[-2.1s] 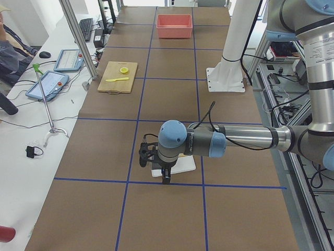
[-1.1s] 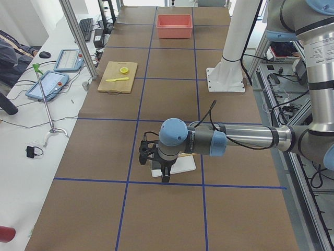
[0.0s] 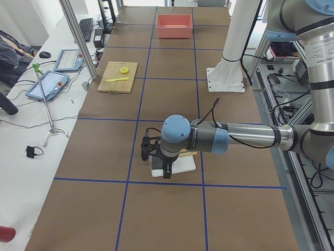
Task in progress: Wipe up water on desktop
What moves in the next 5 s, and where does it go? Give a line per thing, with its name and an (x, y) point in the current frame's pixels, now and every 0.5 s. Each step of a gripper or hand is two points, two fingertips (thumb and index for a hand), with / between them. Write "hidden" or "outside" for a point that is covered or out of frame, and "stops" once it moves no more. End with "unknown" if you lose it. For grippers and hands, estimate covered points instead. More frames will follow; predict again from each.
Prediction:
robot's left gripper: (165, 173)/(166, 154) (166, 174)/(167, 155) (165, 168)/(164, 150) (167, 168)/(165, 151) (168, 170)/(166, 153) (166, 170)/(164, 153) (164, 169)/(162, 153) (161, 169)/(159, 153) (159, 166)/(158, 153) (158, 160)/(157, 157) (158, 154)/(158, 153)

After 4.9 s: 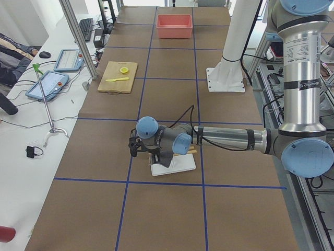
dark grey cloth: (162, 156) (161, 148) (159, 124) (156, 96) (153, 69) (155, 60) (157, 56) (160, 53) (162, 51) hidden hidden
robot's left gripper: (158, 156)/(158, 155) (157, 141)/(157, 141) (145, 111)/(145, 110) (147, 80)/(147, 80) (150, 60)/(150, 59) (154, 50)/(154, 50) (157, 47)/(157, 47) (159, 45)/(159, 45) (160, 44)/(160, 43) (161, 43)/(160, 43) (162, 47)/(157, 40)
robot's right gripper: (174, 7)/(173, 3) (172, 6)/(172, 3) (169, 5)/(168, 2) (165, 10)/(162, 7) (160, 20)/(156, 18) (163, 32)/(158, 29) (168, 40)/(163, 36) (170, 43)/(164, 38) (169, 44)/(166, 41) (168, 43)/(168, 43) (169, 40)/(169, 40)

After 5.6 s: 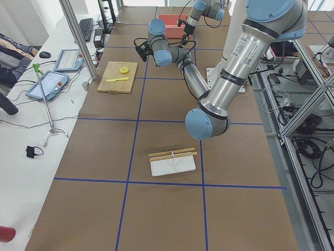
dark grey cloth: hidden hidden (180, 50) (185, 62) (187, 70) (186, 68) (184, 65) (183, 63) (182, 60) (181, 57) (180, 52)
robot's left gripper: (158, 65)/(150, 54) (154, 75)/(146, 63) (153, 83)/(146, 71) (152, 85)/(145, 73) (151, 85)/(144, 73) (149, 91)/(142, 78) (145, 102)/(140, 88) (145, 104)/(139, 89) (145, 104)/(139, 89) (143, 110)/(139, 95) (142, 136)/(143, 120)
robot's right gripper: (179, 47)/(178, 47) (183, 50)/(183, 50) (182, 45)/(182, 45) (184, 58)/(184, 58) (184, 68)/(184, 67) (183, 54)/(183, 53) (182, 50)/(182, 50) (183, 63)/(184, 62) (181, 56)/(181, 56) (180, 46)/(179, 45) (178, 53)/(178, 52)

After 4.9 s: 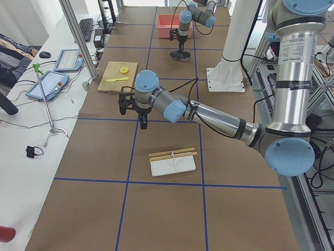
dark grey cloth: (180, 55) (176, 37) (174, 23) (176, 18) (176, 16) (177, 20) (177, 25) stops
robot's left gripper: (142, 133)/(143, 116) (142, 145)/(145, 128) (142, 145)/(145, 129) (144, 147)/(147, 130) (148, 149)/(150, 132) (151, 151)/(153, 134) (152, 159)/(157, 142) (155, 173)/(161, 156) (154, 176)/(159, 158) stops
robot's right gripper: (179, 53)/(179, 53) (174, 36)/(174, 35) (175, 13)/(175, 13) (176, 7)/(175, 7) (176, 8)/(176, 8) (176, 11)/(176, 7) (176, 10)/(175, 5) (174, 7)/(174, 2) (175, 6)/(174, 1) (177, 3)/outside (176, 1)/outside

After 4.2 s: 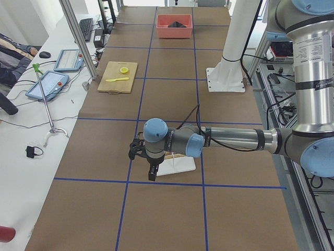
bystander's hand: (34, 50)/(38, 51) (34, 50)/(38, 51) (32, 49)/(36, 51) (28, 48)/(33, 52) (29, 48)/(33, 52) (31, 49)/(35, 51) (33, 49)/(37, 51) (32, 48)/(36, 51) (28, 45)/(33, 50) (31, 48)/(35, 51) (34, 51)/(38, 52)

